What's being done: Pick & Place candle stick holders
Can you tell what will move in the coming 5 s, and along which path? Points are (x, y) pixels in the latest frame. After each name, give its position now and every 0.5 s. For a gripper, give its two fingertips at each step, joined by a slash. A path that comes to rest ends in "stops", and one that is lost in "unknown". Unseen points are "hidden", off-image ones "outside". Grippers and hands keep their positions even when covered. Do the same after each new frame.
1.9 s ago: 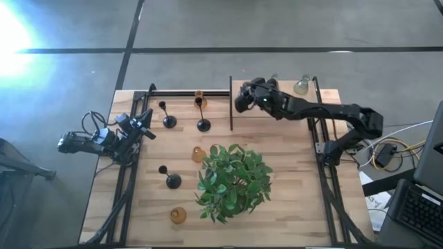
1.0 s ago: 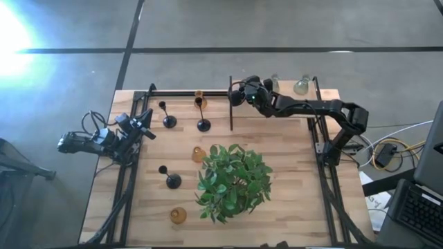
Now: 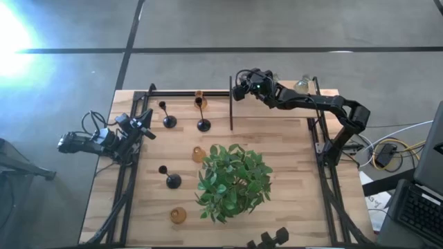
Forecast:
robot's right gripper: (241, 78)/(245, 76) (240, 79)/(244, 77) (239, 80)/(245, 77) (237, 81)/(245, 77) (235, 78)/(244, 73) (235, 71)/(244, 65) (243, 53)/(252, 46) (251, 56)/(257, 46) (262, 83)/(258, 72) (266, 105)/(259, 98) (263, 108)/(258, 103)

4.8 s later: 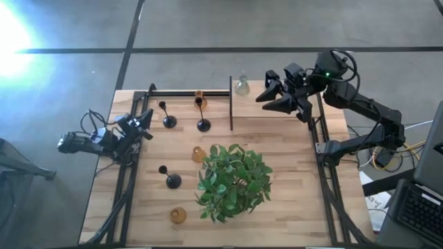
robot's left gripper: (155, 111)/(155, 111) (157, 114)/(157, 115) (164, 108)/(165, 108) (162, 101)/(167, 106) (177, 107)/(180, 112) (189, 112)/(192, 117) (190, 104)/(193, 109) (195, 102)/(197, 108) (194, 103)/(196, 109) (190, 112)/(193, 117) (197, 110)/(201, 115)

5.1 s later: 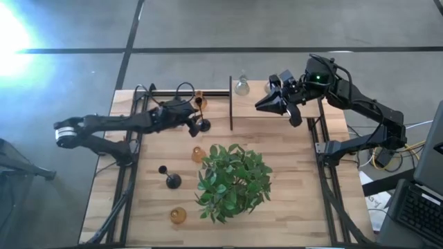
black candlestick holder: (202, 116) (202, 116) (201, 116) (215, 103) (229, 90) (245, 84) (255, 86) stops
robot's left gripper: (200, 110)/(203, 115) (201, 104)/(205, 108) (203, 106)/(203, 106) (208, 85)/(208, 86) (225, 72)/(225, 72) (250, 71)/(250, 72) (259, 73)/(259, 74) stops
robot's right gripper: (257, 108)/(257, 106) (257, 108)/(256, 106) (257, 107)/(256, 105) (257, 107)/(256, 105) (256, 101)/(255, 99) (268, 82)/(268, 80) stops

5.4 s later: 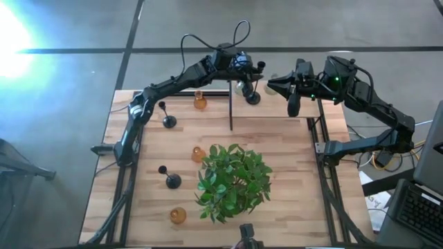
robot's left gripper: (260, 72)/(262, 76) (258, 72)/(260, 77) (251, 70)/(254, 77) (230, 75)/(233, 83) (176, 95)/(181, 103) (148, 145)/(151, 153) (153, 167)/(154, 174) (167, 174)/(166, 180) (170, 175)/(168, 182) (173, 175)/(170, 181) (173, 176)/(172, 179)

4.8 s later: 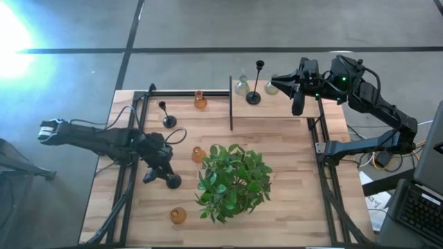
black candlestick holder: (170, 177) (175, 176) (181, 150) (195, 114) (217, 98) (231, 99) (242, 100) stops
robot's left gripper: (173, 175)/(171, 181) (175, 173)/(175, 174) (178, 142)/(178, 142) (193, 105)/(194, 105) (219, 85)/(219, 86) (236, 88)/(237, 89) (239, 90)/(239, 91) stops
robot's right gripper: (272, 82)/(272, 80) (272, 82)/(272, 80) (272, 82)/(272, 80) (260, 89)/(260, 87) (250, 99)/(249, 96) (244, 97)/(245, 95) (238, 98)/(238, 95) (237, 96)/(238, 94) (237, 96)/(237, 96) (238, 95)/(238, 95) (241, 94)/(241, 94)

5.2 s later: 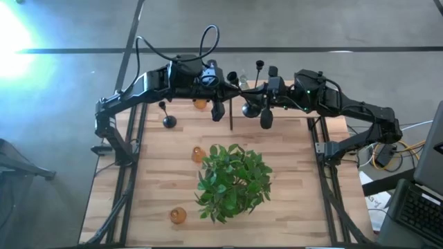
black candlestick holder: (244, 96) (244, 97) (246, 97) (250, 100) (255, 100) (263, 100) (276, 96) (285, 93) (286, 92) (281, 90) (277, 91)
robot's left gripper: (239, 90)/(240, 92) (238, 86)/(241, 94) (235, 84)/(238, 96) (223, 75)/(227, 86) (215, 80)/(218, 91) (189, 72)/(195, 81) (180, 76)/(186, 84) (181, 76)/(187, 84) (178, 72)/(185, 81) stops
robot's right gripper: (242, 94)/(242, 94) (243, 95)/(243, 95) (245, 94)/(245, 94) (249, 96)/(249, 96) (253, 97)/(253, 97) (259, 99)/(259, 99) (276, 95)/(276, 95) (288, 91)/(288, 91) (287, 89)/(287, 89) (282, 86)/(282, 86) (278, 87)/(278, 87)

